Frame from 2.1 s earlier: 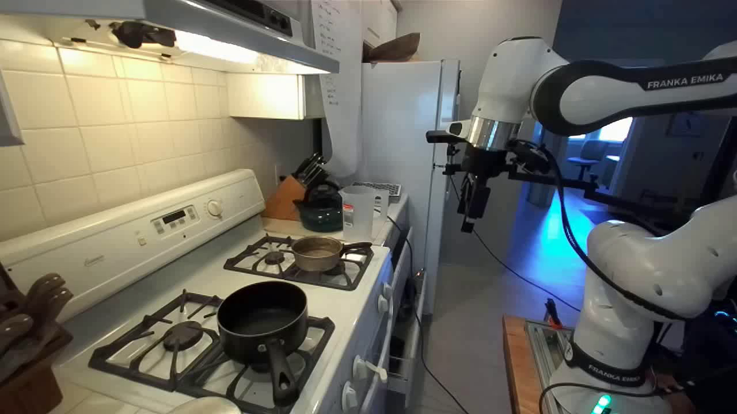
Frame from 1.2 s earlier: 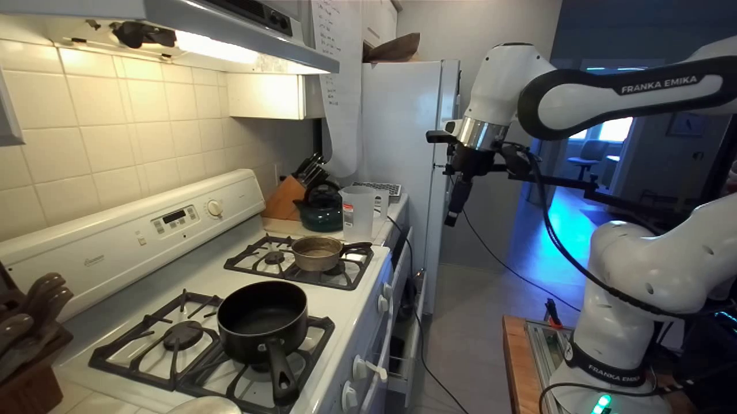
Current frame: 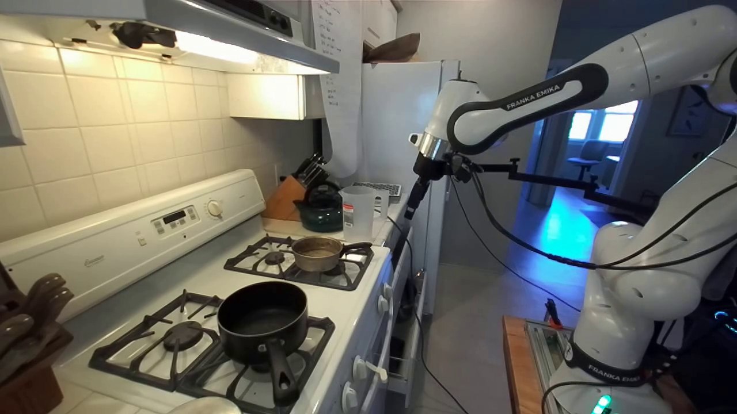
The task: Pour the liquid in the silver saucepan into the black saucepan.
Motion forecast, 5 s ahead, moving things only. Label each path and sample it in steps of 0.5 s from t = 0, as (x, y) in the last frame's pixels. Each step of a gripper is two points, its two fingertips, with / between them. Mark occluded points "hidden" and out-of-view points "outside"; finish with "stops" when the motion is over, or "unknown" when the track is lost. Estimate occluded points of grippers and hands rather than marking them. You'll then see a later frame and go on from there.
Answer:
gripper: (414, 206)/(407, 217) (414, 208)/(408, 219) (407, 210)/(406, 221) (392, 211)/(392, 224) (381, 214)/(383, 227) (373, 218)/(373, 230) (373, 220)/(373, 232) (365, 227)/(365, 239) (358, 230)/(359, 243) (353, 234)/(355, 247) (348, 239)/(350, 252)

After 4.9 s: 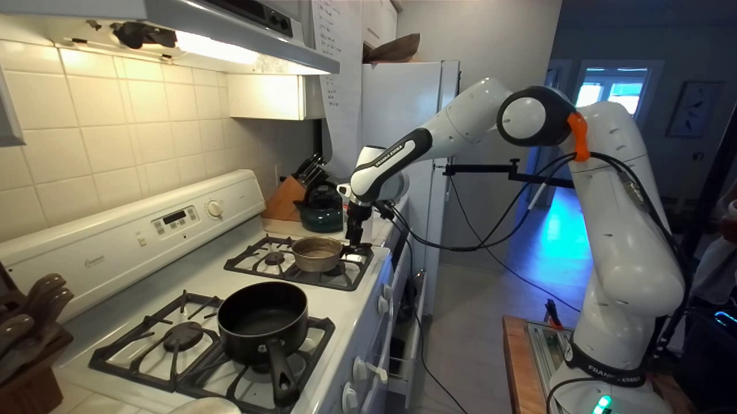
silver saucepan: (322, 253) (322, 253) (322, 253) (322, 252) (322, 251) (320, 251) (318, 252) (317, 253) (313, 253) (305, 255) (296, 255)
gripper: (349, 238)/(351, 251) (347, 242)/(349, 253) (346, 244)/(348, 252) (347, 247)/(347, 251) (347, 248)/(347, 251) (346, 247)/(347, 251) (343, 249)/(344, 252) (342, 249)/(343, 253) (342, 249)/(343, 253) (333, 251)/(335, 255) (324, 246)/(325, 250)

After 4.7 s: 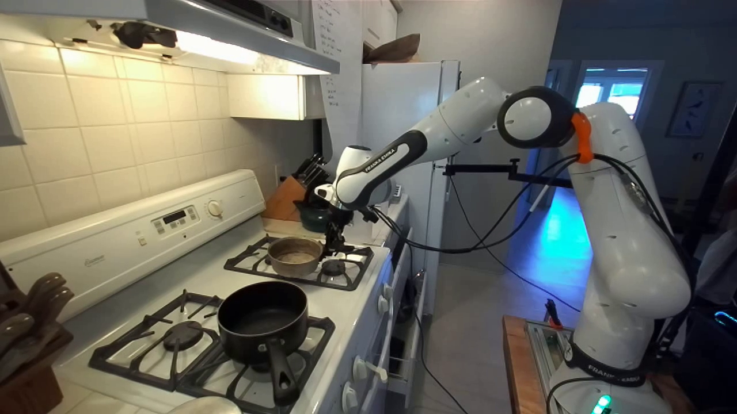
silver saucepan: (301, 255) (293, 254) (285, 253) (277, 252) (270, 252) (263, 253) (259, 253) (257, 252) stops
gripper: (328, 250)/(329, 254) (321, 244)/(323, 248) (314, 242)/(317, 247) (306, 239)/(309, 244) (300, 236)/(303, 242) (295, 239)/(298, 244) (291, 238)/(295, 244) (288, 236)/(292, 242) (286, 234)/(290, 241) stops

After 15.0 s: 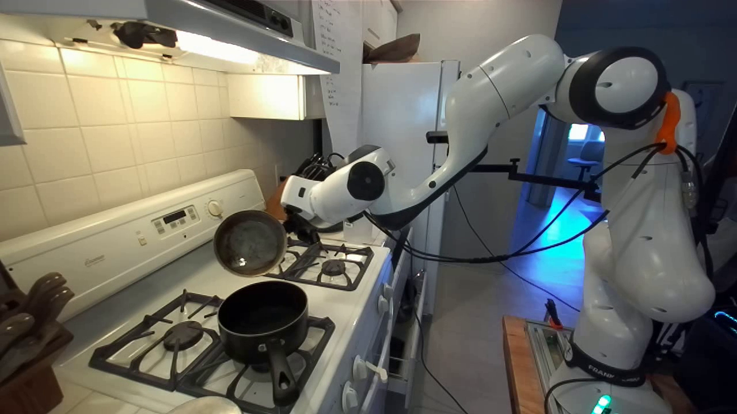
silver saucepan: (254, 241) (263, 239) (272, 237) (280, 235) (280, 236) (287, 237) (300, 234) (315, 234) (324, 238) (333, 241) (337, 244)
gripper: (286, 222)/(290, 229) (289, 221)/(292, 228) (299, 221)/(302, 228) (311, 225)/(313, 231) (310, 225)/(313, 232) (318, 233)/(319, 239) (330, 233)/(330, 238) (343, 234)/(342, 238) (352, 241)/(350, 244) (361, 246)/(359, 249) (363, 246)/(361, 250)

